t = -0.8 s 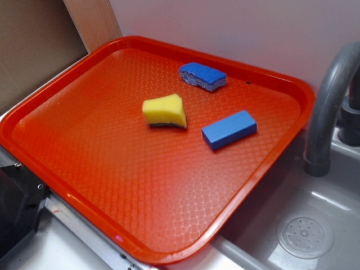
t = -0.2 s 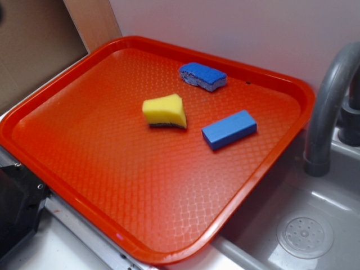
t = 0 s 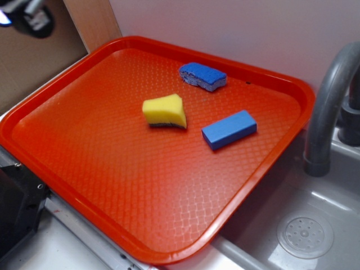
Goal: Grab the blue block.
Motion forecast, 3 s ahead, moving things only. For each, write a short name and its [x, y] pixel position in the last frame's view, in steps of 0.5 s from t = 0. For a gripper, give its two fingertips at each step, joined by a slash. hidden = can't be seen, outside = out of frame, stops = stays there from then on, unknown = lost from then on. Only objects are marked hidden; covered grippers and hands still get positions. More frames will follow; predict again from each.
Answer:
blue rectangular block: [229, 130] [229, 130] [229, 130] [229, 130] [229, 129] [214, 128] [165, 86]
yellow sponge: [165, 111] [165, 111] [165, 111] [165, 111] [165, 111] [159, 114] [154, 116]
robot's right gripper: [20, 16]/[49, 23] [118, 35]/[147, 46] [172, 74]/[202, 89] [209, 104]/[238, 125] [218, 118]/[245, 141] [221, 124]/[243, 142] [158, 80]/[184, 95]

